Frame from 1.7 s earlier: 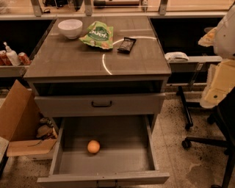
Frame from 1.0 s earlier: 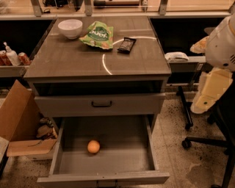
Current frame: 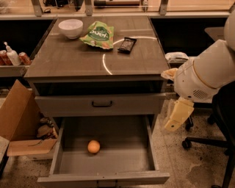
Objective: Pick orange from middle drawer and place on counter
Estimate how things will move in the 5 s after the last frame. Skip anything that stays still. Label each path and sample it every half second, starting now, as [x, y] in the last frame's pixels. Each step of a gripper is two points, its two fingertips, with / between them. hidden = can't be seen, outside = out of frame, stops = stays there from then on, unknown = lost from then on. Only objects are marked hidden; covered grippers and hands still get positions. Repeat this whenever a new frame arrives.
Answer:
robot gripper: [168, 129]/[162, 75] [155, 143]/[154, 90] [141, 162]/[145, 112] [133, 167]/[139, 119] [126, 167]/[134, 123] [119, 167]/[129, 125] [108, 167]/[120, 129] [107, 168]/[119, 129] [105, 167]/[117, 130] [103, 164]/[115, 129] [98, 161]/[111, 128]

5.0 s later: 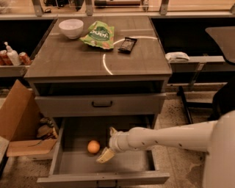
orange: [94, 147] [94, 147] [94, 147] [94, 147] [94, 147] [93, 147] [94, 148] [97, 147] [101, 145] [103, 143] [103, 141]
robot gripper: [98, 161]/[111, 128] [95, 161]/[107, 129] [93, 161]/[104, 130] [90, 162]/[100, 131] [89, 162]/[98, 131] [88, 156]/[94, 137] [89, 154]/[93, 139] [91, 154]/[95, 139] [96, 152]/[98, 136] [97, 151]/[99, 135] [98, 149]/[99, 133]

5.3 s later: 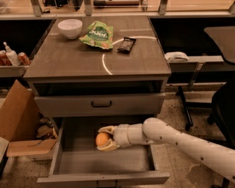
orange: [103, 140] [102, 131] [100, 127] [107, 107] [109, 98] [109, 89] [111, 73] [112, 62] [113, 56] [115, 51] [117, 50]
robot gripper: [98, 148]/[99, 131] [96, 141]/[96, 121] [95, 137]/[94, 117] [101, 118]/[100, 96] [103, 109]/[102, 87] [103, 101]/[103, 78] [105, 83]/[105, 60] [105, 72]/[106, 51] [106, 65]/[109, 45] [107, 59]/[111, 40] [109, 57]/[114, 39]

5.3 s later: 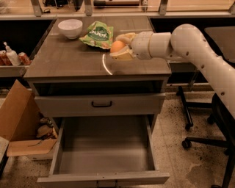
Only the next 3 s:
orange: [119, 49] [122, 48] [125, 48] [128, 48] [127, 48] [126, 48] [128, 50]
robot gripper: [111, 55]/[116, 39] [114, 54]/[120, 39] [118, 53]/[124, 39] [120, 53]/[127, 39] [119, 53]/[126, 40] [118, 52]/[126, 39] [115, 59]/[136, 34]

